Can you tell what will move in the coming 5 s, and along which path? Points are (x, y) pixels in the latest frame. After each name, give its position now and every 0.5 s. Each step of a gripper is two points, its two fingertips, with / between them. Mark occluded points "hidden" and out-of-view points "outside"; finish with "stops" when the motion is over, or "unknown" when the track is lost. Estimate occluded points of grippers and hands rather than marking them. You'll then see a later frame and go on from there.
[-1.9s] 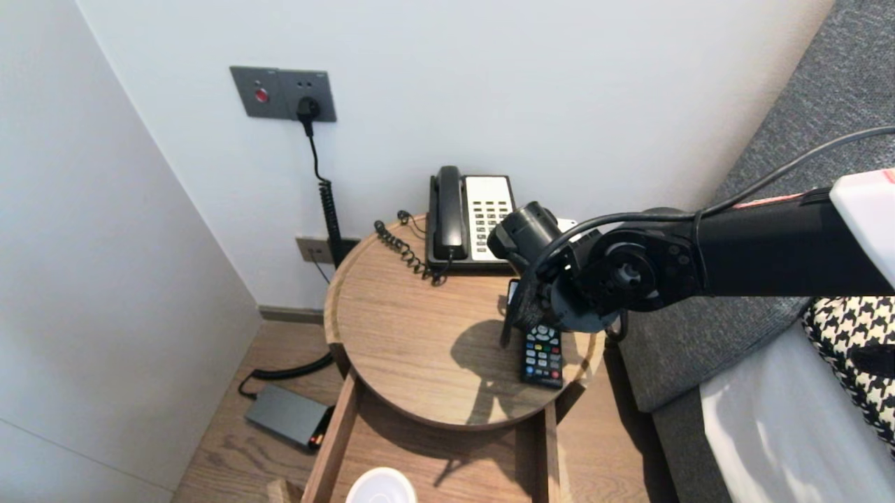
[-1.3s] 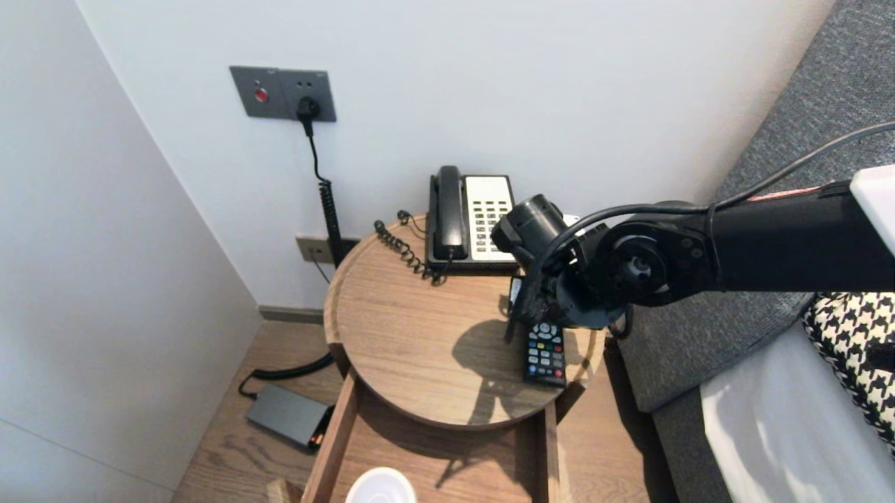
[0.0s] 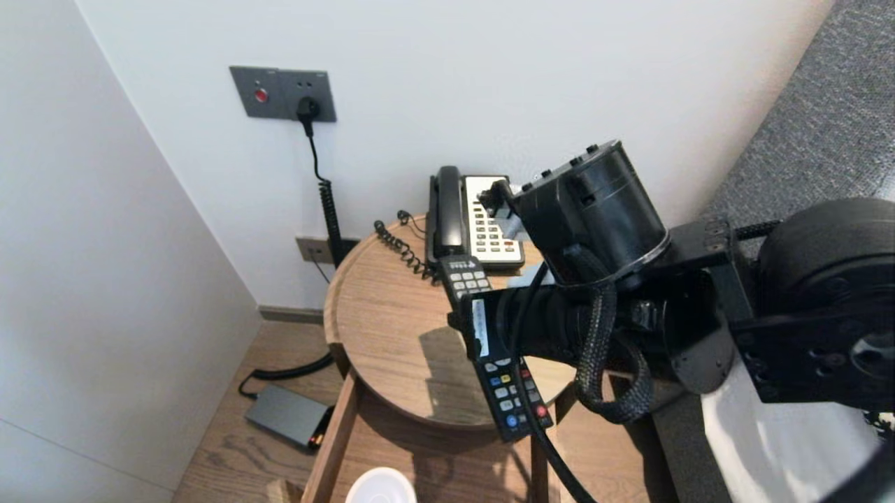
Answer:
black remote control: (491, 345) (449, 410) (407, 470) (368, 491) (348, 502) (352, 502) (362, 502) (380, 492) (397, 482) (408, 483) (414, 483)
robot's right gripper: (451, 316)/(493, 308) (396, 386)/(438, 356) (358, 467)/(399, 418) (323, 498)/(363, 445) (321, 500)/(357, 447) (327, 501)/(361, 451) (333, 496)/(365, 450) (353, 481)/(383, 439) (374, 468)/(402, 430) (385, 464)/(412, 428) (392, 466)/(419, 431)

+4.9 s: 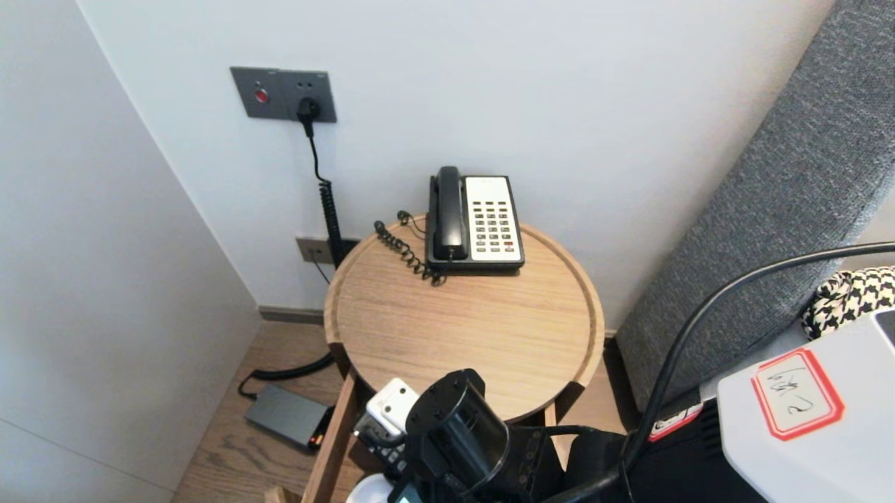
black remote control: (414, 483) (416, 480) (420, 478) (427, 479) (434, 480) (442, 480) (450, 480) (457, 480) (452, 492) (457, 496) (461, 499)
robot's right gripper: (392, 466)/(419, 430) (392, 466)/(418, 431) (403, 460)/(429, 426) (398, 462)/(424, 428) (416, 450)/(441, 419) (429, 441)/(454, 412) (434, 447)/(459, 418) (432, 461)/(457, 429) (430, 477)/(456, 444) (437, 488)/(462, 453) (448, 493)/(472, 458)

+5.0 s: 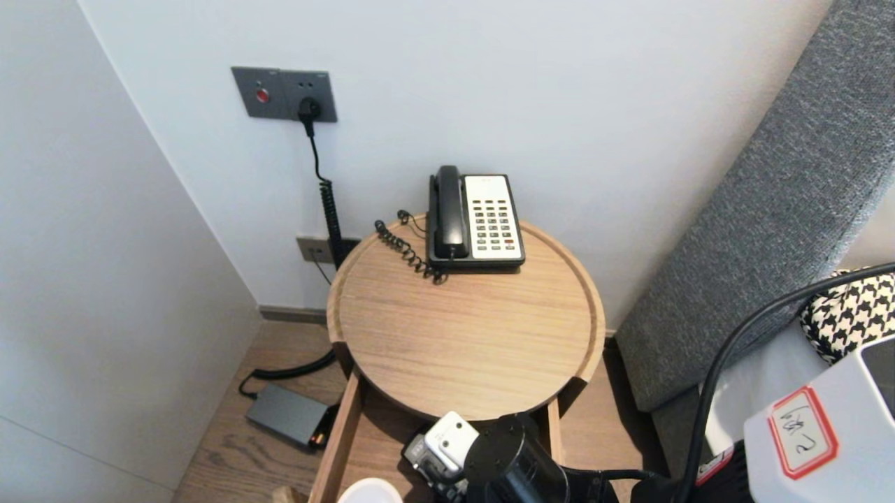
black remote control: (461, 499) (466, 497) (477, 496) (481, 496) (483, 496) (483, 493) (483, 488) (480, 487) (483, 475) (477, 473) (468, 474)
robot's right gripper: (448, 493)/(472, 458) (456, 481)/(481, 449) (464, 458)/(494, 436) (476, 471)/(509, 453) (476, 472)/(512, 460) (469, 473)/(506, 467) (467, 459)/(504, 457) (465, 460)/(502, 458) (464, 446)/(500, 448) (461, 444)/(496, 445) (450, 447)/(487, 447)

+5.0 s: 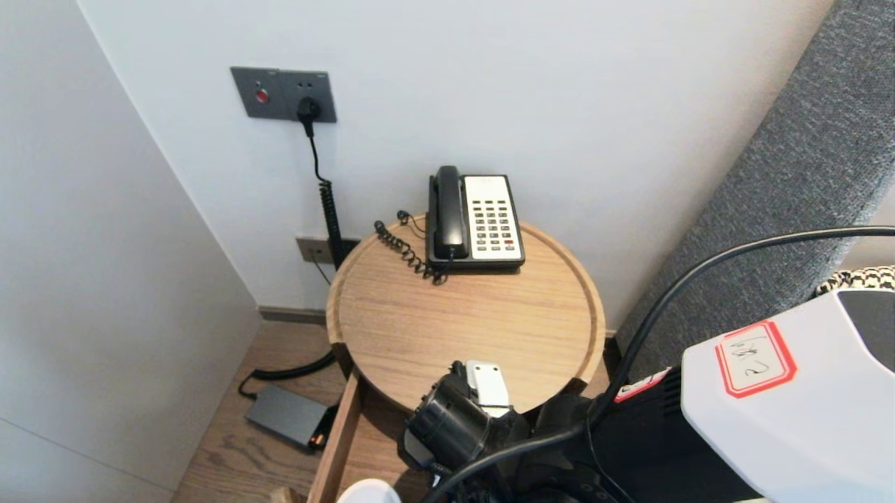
robot's right gripper: (450, 447)/(487, 447) (449, 450)/(485, 450) (449, 454)/(485, 454) (450, 456)/(486, 456) (442, 444)/(501, 445) (444, 436)/(516, 436) (451, 422)/(532, 420) (498, 354)/(566, 358) (563, 335)/(566, 336) (567, 339)/(569, 339) (586, 376)/(589, 376)

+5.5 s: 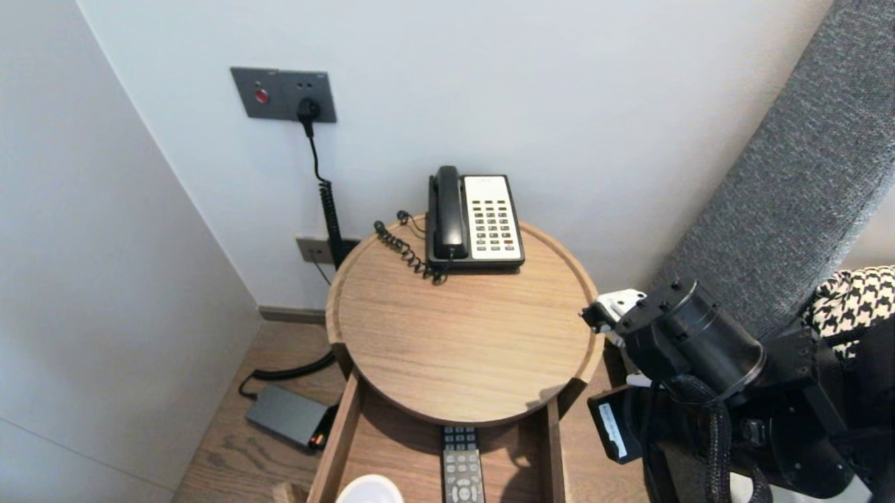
black remote control: (463, 474) (463, 474) (463, 474) (463, 474) (463, 474) (463, 474) (464, 468) (466, 450) (468, 420) (470, 400) hidden
wooden nightstand drawer: (439, 475) (439, 475) (439, 475) (439, 475) (439, 475) (439, 475) (441, 470) (444, 453) (449, 427) (453, 401) (456, 381)
round white container: (369, 502) (369, 502) (369, 502) (369, 502) (369, 502) (369, 502) (371, 498) (377, 477) (386, 438) (393, 412) hidden
robot's right gripper: (605, 395)/(607, 394) (640, 433)/(642, 431) outside outside outside outside outside outside (555, 487)/(557, 486) (535, 439)/(537, 438) (530, 414)/(532, 413)

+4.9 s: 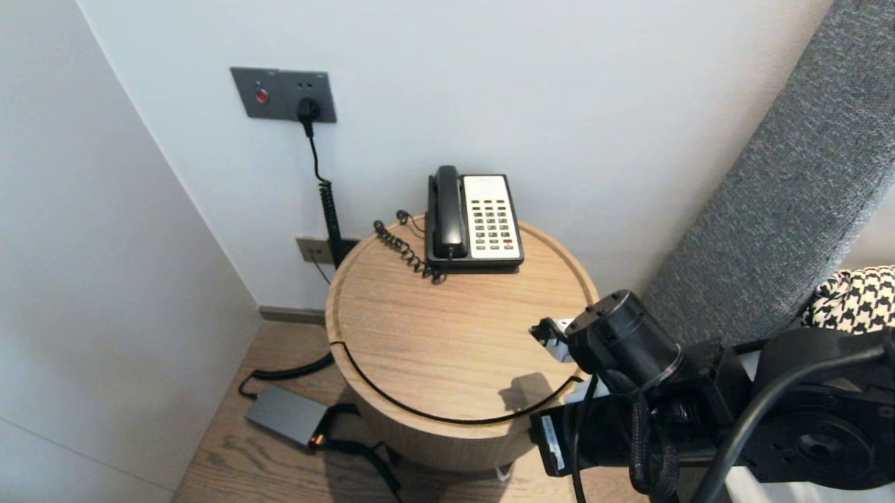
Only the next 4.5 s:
robot's right gripper: (532, 423)/(535, 422) (531, 415)/(533, 415) (544, 435)/(546, 434) (578, 484)/(581, 483) (633, 488)/(635, 487) (678, 480)/(680, 480) (737, 502)/(740, 502) outside outside outside

